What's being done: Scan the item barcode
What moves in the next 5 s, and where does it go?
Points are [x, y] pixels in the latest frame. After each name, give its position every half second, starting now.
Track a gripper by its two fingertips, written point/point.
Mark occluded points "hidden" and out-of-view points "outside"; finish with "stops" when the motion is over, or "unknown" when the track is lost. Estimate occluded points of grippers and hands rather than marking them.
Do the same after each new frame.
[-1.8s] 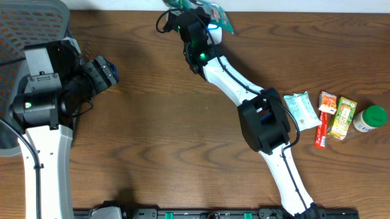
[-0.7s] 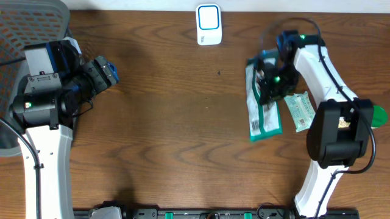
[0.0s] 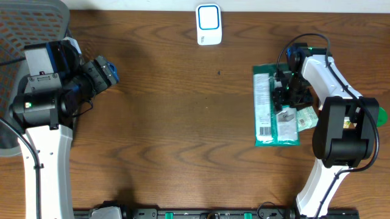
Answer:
robot's left gripper: [89, 83]/[114, 67] [89, 83]/[114, 67] [89, 83]/[114, 67] [89, 83]/[114, 67] [70, 92]/[100, 78] [50, 133]/[86, 123] [45, 119]/[82, 119] [63, 117]/[95, 118] [82, 116]/[109, 112] [93, 122]/[118, 116] [97, 127]/[124, 122]
robot's right gripper: [274, 113]/[298, 110] [278, 108]/[307, 105] [278, 100]/[308, 101] stops

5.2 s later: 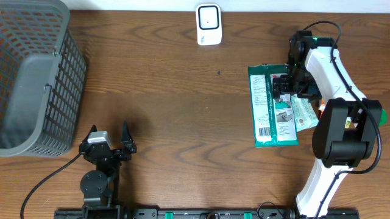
robot's right gripper: [278, 100]/[307, 101] [278, 100]/[307, 101] [278, 100]/[307, 101] [278, 100]/[307, 101] [278, 100]/[307, 101] [273, 92]/[304, 92] [266, 83]/[304, 78] [305, 121]/[352, 115] [326, 139]/[374, 143] [315, 117]/[358, 118] [292, 116]/[328, 116]

